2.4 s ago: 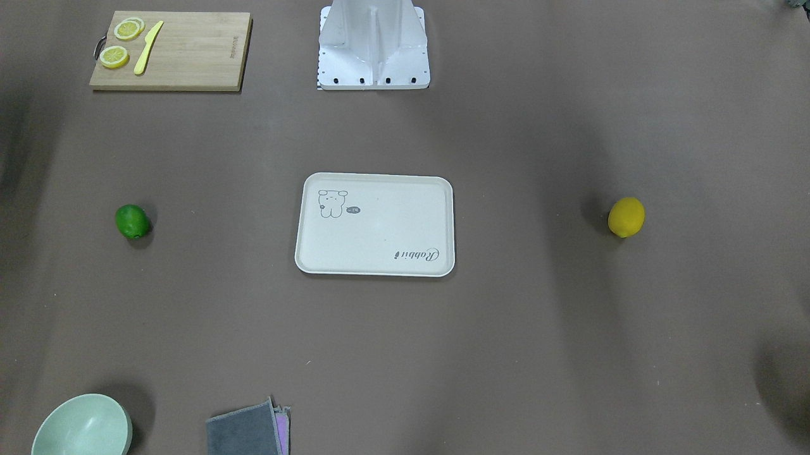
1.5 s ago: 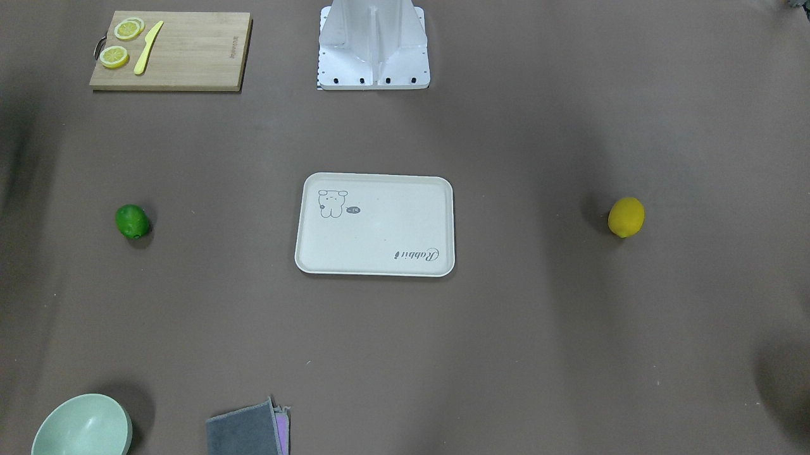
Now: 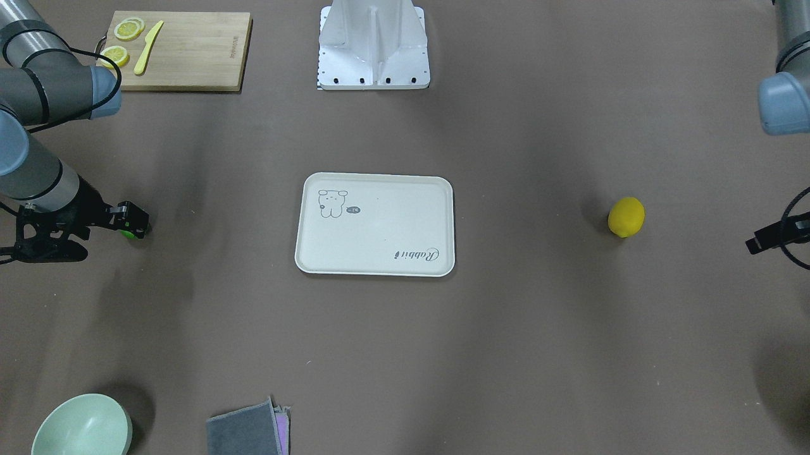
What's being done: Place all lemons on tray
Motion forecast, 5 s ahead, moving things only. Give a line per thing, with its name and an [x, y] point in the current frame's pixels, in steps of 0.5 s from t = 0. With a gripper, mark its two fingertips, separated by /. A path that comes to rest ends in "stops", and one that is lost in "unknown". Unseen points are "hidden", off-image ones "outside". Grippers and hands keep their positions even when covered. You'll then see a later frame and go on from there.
green lime: [133, 221] [133, 221] [134, 222] [134, 222] [135, 222] [133, 223] [134, 224] [165, 230] [196, 236] [227, 238] [258, 230]
yellow lemon: [626, 216] [626, 216] [626, 216] [626, 216] [626, 216] [623, 217] [618, 218] [602, 212] [585, 205] [561, 200] [520, 195]
robot's left gripper: [802, 237]/[756, 248] [735, 233]/[691, 239] [687, 216]/[645, 222] [673, 208]/[634, 213] [651, 210]/[613, 215] [642, 217]/[610, 221] [633, 215]/[603, 219] [631, 196]/[600, 199] [630, 192]/[591, 197] [575, 195]/[535, 200] [521, 192]/[483, 198]
robot's right gripper: [143, 235]/[93, 237] [145, 229]/[96, 232] [148, 228]/[101, 231] [164, 223]/[119, 226] [161, 220]/[127, 223] [158, 220]/[131, 222] [154, 224]/[126, 226] [170, 234]/[140, 236] [206, 240]/[176, 241] [258, 233]/[229, 233] [302, 221]/[274, 220]

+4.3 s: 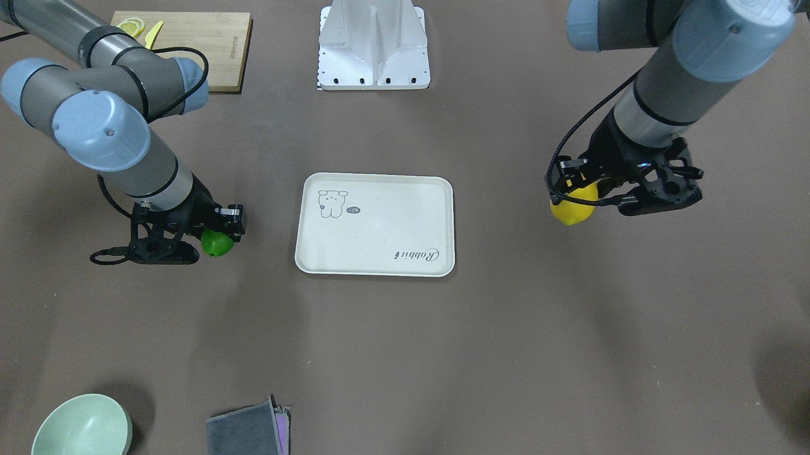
green lime: [216, 240] [248, 233] [279, 225] [310, 218] [314, 220] [316, 222] stops
yellow lemon: [575, 201] [533, 197] [492, 193] [451, 189] [440, 193] [431, 198] [432, 201] stops
robot's left gripper: [595, 196]/[555, 201] [538, 192]/[499, 198] [492, 189]/[455, 196] [467, 184]/[432, 191] [452, 183]/[419, 189] [446, 195]/[414, 201] [450, 204]/[420, 211] [451, 204]/[417, 211] [473, 189]/[428, 197] [592, 193]/[542, 199] [758, 190]/[708, 197]
robot's right gripper: [240, 238]/[210, 238] [290, 223]/[261, 222] [320, 220]/[293, 219] [330, 216]/[303, 216] [332, 218]/[305, 218] [332, 220]/[305, 219] [339, 222]/[295, 222] [322, 238]/[274, 238] [230, 269]/[175, 270] [85, 260]/[27, 268] outside

